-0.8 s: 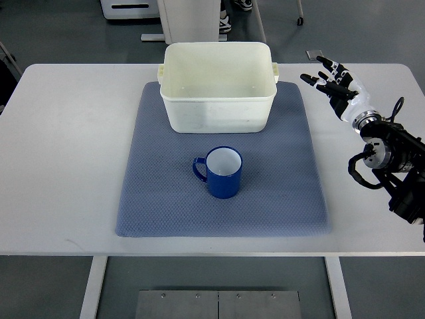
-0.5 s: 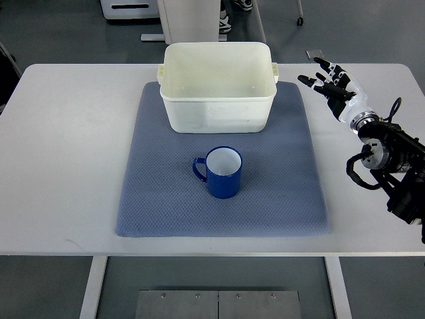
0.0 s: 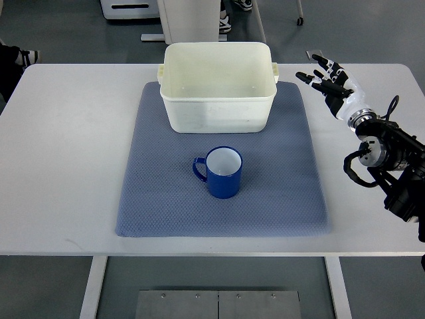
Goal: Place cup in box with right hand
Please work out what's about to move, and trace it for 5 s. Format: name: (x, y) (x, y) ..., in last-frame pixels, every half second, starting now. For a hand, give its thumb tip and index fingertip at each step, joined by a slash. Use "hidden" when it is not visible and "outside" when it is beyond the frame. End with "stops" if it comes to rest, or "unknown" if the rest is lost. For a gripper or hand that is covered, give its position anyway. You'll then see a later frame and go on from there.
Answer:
five-fingered robot hand: (296, 74)/(313, 56) (297, 73)/(314, 54) (292, 66)/(308, 46) (287, 60)/(301, 37) (252, 37)/(261, 12) (211, 100)/(202, 56) (204, 142)/(187, 97) (204, 168)/(185, 127) (209, 172)/(191, 131) (213, 178)/(196, 138) (219, 187)/(205, 142)

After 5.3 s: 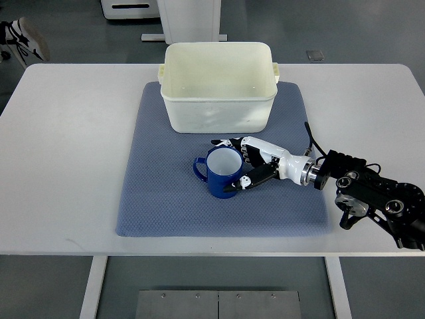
blue enamel cup: (222, 172) (222, 174) (228, 147) (245, 86) (244, 52) (237, 54) (236, 62) (236, 66) (224, 92) (219, 102) (219, 102)
five-fingered robot hand: (223, 190)/(211, 142) (219, 191)/(205, 157) (224, 158)/(212, 125) (239, 95)/(230, 58) (233, 57)/(231, 25) (223, 56)/(226, 29) (221, 65)/(225, 37) (222, 72)/(226, 41) (222, 71)/(227, 36) (246, 53)/(256, 19) (275, 49)/(289, 21)

